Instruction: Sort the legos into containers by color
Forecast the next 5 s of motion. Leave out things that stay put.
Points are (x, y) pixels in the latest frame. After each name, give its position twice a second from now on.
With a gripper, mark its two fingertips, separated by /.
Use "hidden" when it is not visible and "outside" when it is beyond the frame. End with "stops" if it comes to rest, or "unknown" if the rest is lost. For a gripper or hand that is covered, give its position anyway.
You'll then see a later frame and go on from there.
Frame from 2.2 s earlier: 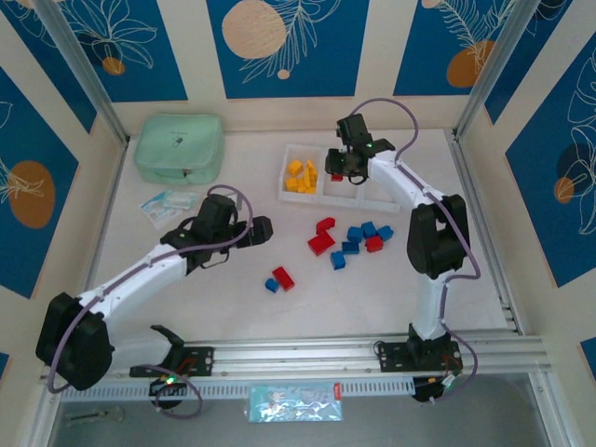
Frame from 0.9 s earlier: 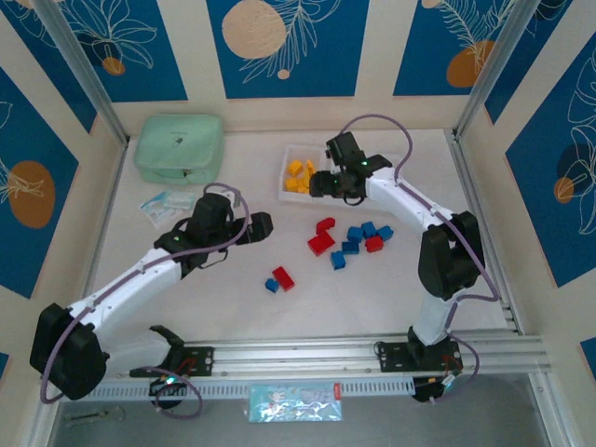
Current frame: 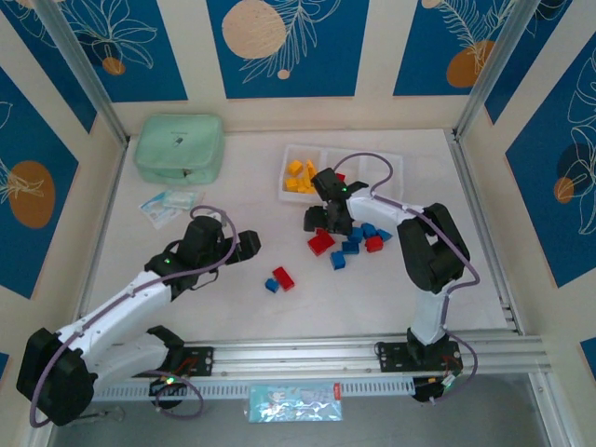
red arch lego: (325, 224) (322, 224) (318, 224) (328, 199) (341, 176) (347, 178) hidden (350, 178) stops
robot's left gripper: (226, 248)/(255, 240) (225, 248)/(254, 239) (225, 248)/(254, 239) (232, 242)/(261, 235) (246, 232)/(275, 225) (251, 225)/(279, 218) (247, 226)/(275, 220) (237, 246)/(265, 239) (234, 249)/(262, 242) stops
robot's right gripper: (313, 228)/(338, 230) (312, 219)/(329, 220) (315, 220)/(321, 220) (320, 195)/(326, 196) (339, 167)/(345, 168) (336, 168)/(350, 168) (322, 189)/(341, 188) (311, 243)/(331, 239) (310, 255)/(330, 250) (303, 253)/(322, 248) (305, 248)/(315, 245)

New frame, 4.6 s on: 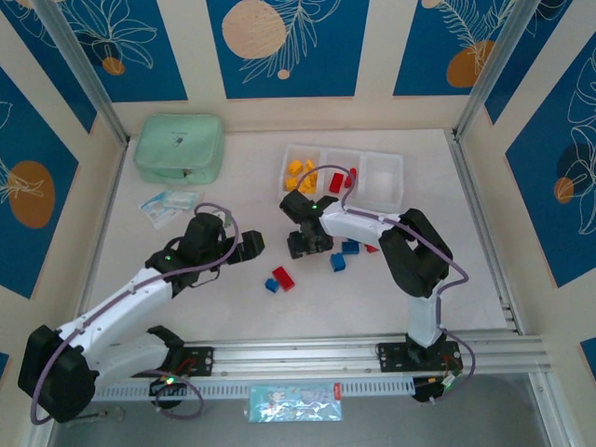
red rectangular lego: hidden (307, 244) hidden hidden (336, 174) hidden hidden (336, 177) (336, 177) hidden hidden
small red lego: hidden (328, 236) (328, 236) (328, 236) (328, 236) (328, 236) (328, 236) (328, 235) (327, 235) (328, 225) (337, 192)
robot's left gripper: (231, 249)/(260, 241) (230, 249)/(259, 241) (234, 247)/(262, 239) (245, 238)/(272, 231) (250, 231)/(278, 223) (250, 231)/(277, 224) (246, 246)/(274, 240) (253, 252)/(280, 246) (254, 252)/(281, 246) (254, 250)/(282, 244) (262, 238)/(290, 232)
robot's right gripper: (301, 252)/(319, 247) (305, 247)/(313, 244) (313, 223)/(321, 222) (332, 183)/(340, 183) (332, 173)/(342, 174) (329, 179)/(345, 179) (320, 227)/(340, 225) (319, 239)/(338, 236) (322, 232)/(333, 230) (323, 224)/(331, 223) (335, 183)/(343, 183)

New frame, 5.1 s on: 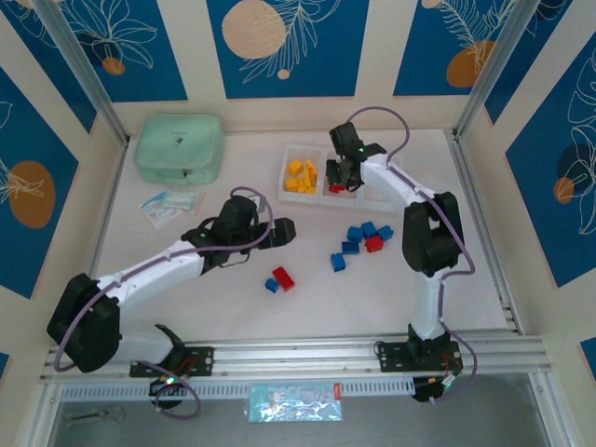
chunky red lego: (373, 244) (373, 244) (373, 244) (373, 244) hidden (373, 244) (373, 246) (368, 230) (348, 191) (338, 186) (333, 189)
robot's left gripper: (264, 236)/(292, 230) (268, 230)/(296, 225) (269, 228)/(297, 223) (275, 246)/(304, 245) (287, 254)/(315, 254) (291, 249)/(319, 249) (291, 247)/(320, 247) (287, 244)/(317, 244) (271, 223)/(301, 220) (264, 218)/(293, 214) (259, 218)/(288, 214)
robot's right gripper: (337, 178)/(344, 178) (337, 174)/(351, 174) (344, 181)/(364, 182) (364, 233)/(387, 239) (366, 246)/(389, 255) (368, 242)/(390, 250) (369, 242)/(383, 247) (365, 231)/(378, 233) (344, 187)/(356, 188) (332, 176)/(350, 176) (326, 183)/(348, 183)

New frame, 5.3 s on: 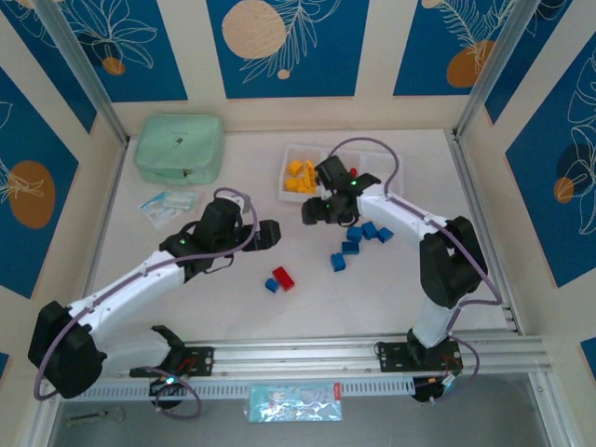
red rectangular lego: (283, 278) (283, 278) (283, 278) (284, 276) (286, 265) (307, 233) (332, 190) (336, 171) stops
robot's left gripper: (245, 232)/(275, 229) (226, 255)/(257, 248) (220, 261)/(251, 253) (219, 262)/(250, 254) (218, 262)/(249, 254) (223, 256)/(254, 249) (246, 238)/(276, 231) (254, 230)/(283, 224) (254, 232)/(283, 227) (253, 248)/(281, 242) (257, 249)/(285, 243)
robot's right gripper: (311, 218)/(333, 216) (287, 268)/(309, 262) (286, 286)/(305, 279) (282, 291)/(300, 284) (287, 285)/(295, 282) (305, 247)/(313, 246) (337, 189)/(345, 190) (336, 174)/(351, 175) (331, 194)/(353, 194) (328, 244)/(354, 242) (323, 266)/(348, 265)

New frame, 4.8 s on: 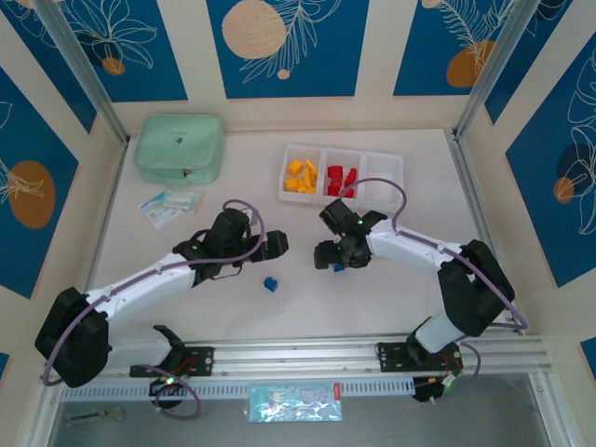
blue lego: (338, 262) (337, 263) (338, 257) (341, 247) hidden (374, 180) (377, 180) hidden (377, 180) stops
robot's left gripper: (257, 249)/(285, 243) (257, 249)/(284, 243) (256, 249)/(284, 243) (261, 233)/(289, 228) (273, 220)/(301, 215) (282, 215)/(310, 212) (275, 216)/(303, 214) (260, 227)/(290, 226) (247, 234)/(277, 233) stops
robot's right gripper: (325, 263)/(350, 261) (327, 267)/(347, 266) (332, 264)/(342, 262) (343, 222)/(352, 223) (371, 181)/(380, 183) (373, 176)/(388, 180) (359, 183)/(379, 187) (351, 231)/(376, 233) (347, 253)/(374, 256) (341, 254)/(364, 256) (343, 248)/(357, 248)

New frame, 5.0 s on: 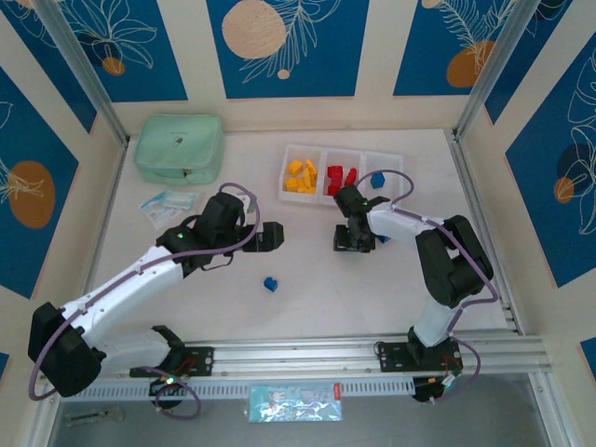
blue sloped lego: (348, 246) hidden hidden (373, 196) stops
blue lego: (385, 234) (385, 234) (385, 234) (385, 234) (385, 233) (386, 231) (386, 230) (388, 207) (389, 188) hidden hidden
robot's left gripper: (248, 234)/(279, 233) (257, 228)/(287, 228) (268, 225)/(297, 223) (271, 222)/(299, 221) (269, 233)/(297, 232) (270, 235)/(297, 233) (270, 235)/(298, 233) (279, 221)/(307, 220) (280, 218)/(308, 216) (270, 232)/(298, 230) (265, 241)/(293, 237)
robot's right gripper: (343, 248)/(357, 248) (355, 217)/(368, 219) (376, 181)/(388, 185) (374, 180)/(395, 186) (380, 229)/(402, 239) (384, 226)/(397, 235) (388, 222)/(396, 227) (392, 176)/(402, 181) (376, 176)/(396, 182) (366, 218)/(388, 224) (360, 242)/(379, 247)

